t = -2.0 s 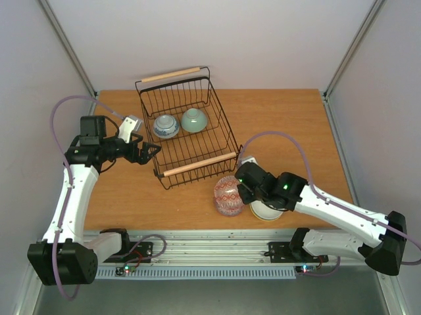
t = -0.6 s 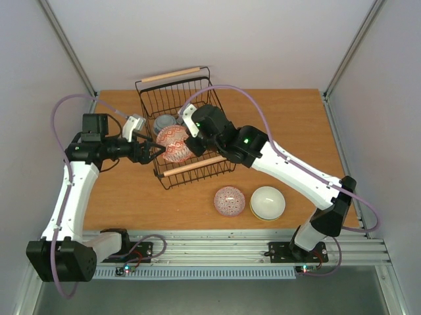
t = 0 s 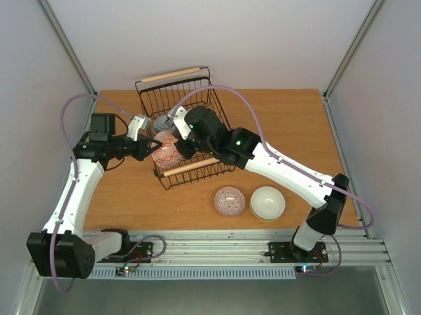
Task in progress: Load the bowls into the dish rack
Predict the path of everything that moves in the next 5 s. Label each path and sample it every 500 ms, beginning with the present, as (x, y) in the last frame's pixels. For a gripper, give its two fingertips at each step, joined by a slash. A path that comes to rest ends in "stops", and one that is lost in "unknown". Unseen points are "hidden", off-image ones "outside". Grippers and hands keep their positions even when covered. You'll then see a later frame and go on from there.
blue zigzag bowl with red patterned interior: (168, 149) (166, 148) (165, 147) (164, 145) (167, 135) (174, 123) hidden (210, 139) (210, 142) stops
robot's left gripper: (161, 143)/(161, 143) (158, 140)/(158, 141) (160, 141)/(160, 141) (159, 140)/(160, 140) (158, 138)/(158, 138) (138, 133)/(157, 140) stops
robot's right gripper: (168, 129)/(168, 129) (181, 135)/(197, 111) (170, 148)/(178, 124) (169, 152)/(176, 132) (167, 151)/(171, 139) (167, 128)/(177, 114) (193, 135)/(202, 121) (200, 139)/(206, 125) (192, 149)/(201, 129) (184, 142)/(195, 120) (229, 150)/(234, 144)

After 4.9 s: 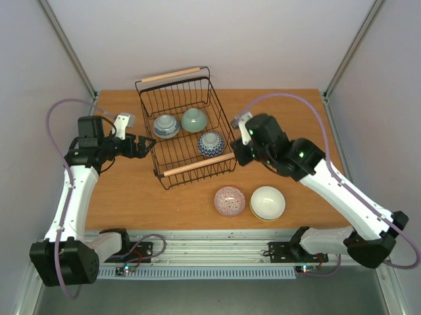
dotted bowl with pink floral interior: (230, 201) (230, 201) (230, 201) (230, 201) (227, 200) (223, 188) (207, 158) (184, 138) (173, 144) (162, 149) (159, 152)
robot's left gripper: (135, 135)/(155, 141) (137, 135)/(156, 141) (137, 135)/(156, 141) (137, 135)/(156, 141) (137, 135)/(156, 141) (137, 136)/(156, 142) (144, 136)/(160, 144) (148, 138)/(162, 148) (147, 139)/(161, 148) (152, 145)/(153, 145) (154, 146)/(154, 146)
robot's right gripper: (225, 140)/(231, 134) (233, 187)/(236, 183) (229, 195)/(231, 193) (233, 188)/(235, 186) (232, 191)/(234, 189) (233, 188)/(233, 188) (224, 138)/(224, 138) (190, 119)/(190, 119) (175, 128)/(175, 127) (160, 132)/(160, 132) (165, 141)/(175, 123)

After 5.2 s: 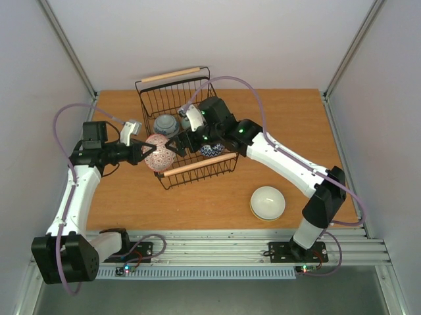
dotted bowl with pink floral interior: (159, 153) (159, 153) (159, 153) (159, 153) (175, 138) (183, 145) (183, 143) (184, 141) (184, 141) stops
robot's left gripper: (155, 146)/(155, 146) (156, 146)/(156, 146) (156, 146)/(156, 146) (155, 145)/(155, 146) (141, 140)/(158, 147) (137, 140)/(156, 145) stops
robot's right gripper: (164, 147)/(175, 126) (160, 160)/(167, 141) (161, 159)/(165, 143) (160, 160)/(163, 150) (167, 144)/(176, 131) (176, 149)/(183, 134) (179, 146)/(183, 132) (181, 146)/(183, 132) (176, 155)/(180, 133) (169, 154)/(177, 131) (195, 143)/(209, 126)

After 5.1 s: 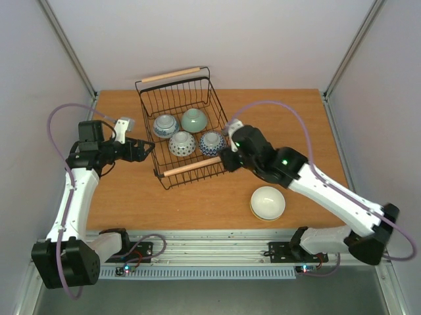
plain white bowl: (268, 202) (268, 202) (268, 202) (268, 202) (267, 202) (265, 193) (250, 172) (218, 154) (185, 135) (175, 139) (165, 145)
robot's left gripper: (137, 139)/(154, 144) (139, 140)/(155, 145) (139, 140)/(155, 145) (139, 141)/(156, 145) (139, 141)/(156, 145) (139, 141)/(156, 145) (141, 141)/(156, 146) (143, 141)/(158, 146) (146, 141)/(159, 147) stops
robot's right gripper: (213, 149)/(227, 135) (264, 184)/(278, 180) (270, 199)/(280, 198) (271, 205)/(278, 205) (271, 205)/(272, 205) (280, 195)/(281, 195) (257, 158)/(258, 158) (217, 128)/(217, 128) (193, 121)/(193, 120) (179, 123)/(179, 123) (161, 132)/(161, 132)

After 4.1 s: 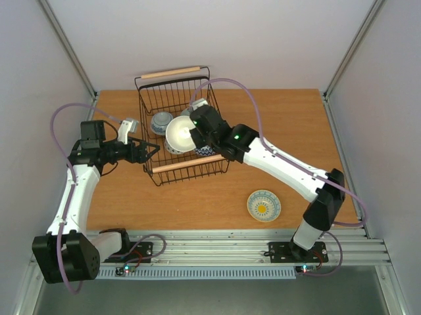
plain white bowl: (183, 134) (173, 140) (164, 145) (156, 150) (156, 150) (156, 151) (155, 151) (166, 141) (186, 140) (197, 147) (200, 147)
robot's left gripper: (146, 141)/(159, 147) (146, 141)/(159, 147) (147, 143)/(148, 143) (151, 146)/(152, 146) (151, 145)/(152, 146) (153, 146)/(154, 146) (153, 146)/(153, 146) (145, 142)/(156, 147) (137, 141)/(151, 144) stops
robot's right gripper: (193, 121)/(193, 121) (179, 124)/(179, 123) (160, 132)/(160, 132) (168, 139)/(176, 128) (167, 148)/(179, 129) (160, 157)/(168, 138) (158, 157)/(163, 143) (161, 149)/(171, 135) (170, 144)/(179, 127) (181, 147)/(189, 130) (189, 151)/(194, 133)

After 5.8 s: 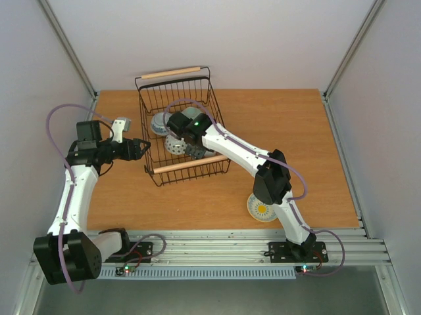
dotted bowl with pink floral interior: (177, 142) (180, 145) (181, 148) stops
plain white bowl: (204, 147) (212, 151) (215, 154) (215, 155) (213, 162) (208, 172) stops
yellow and blue patterned bowl: (264, 205) (264, 205) (264, 205) (264, 205) (264, 205) (264, 205) (264, 205) (264, 205) (264, 205) (262, 205) (263, 194)
black wire dish rack with wooden handles: (184, 128) (186, 132) (188, 134) stops
robot's right gripper: (194, 151)/(198, 133) (201, 156)/(204, 138) (204, 164)/(207, 146) (204, 166)/(207, 146) (200, 170)/(204, 147) (196, 171)/(200, 148) (189, 155)/(196, 132) (231, 135)/(249, 124) (259, 178)/(273, 177) (262, 197)/(275, 198) (263, 192)/(264, 192)

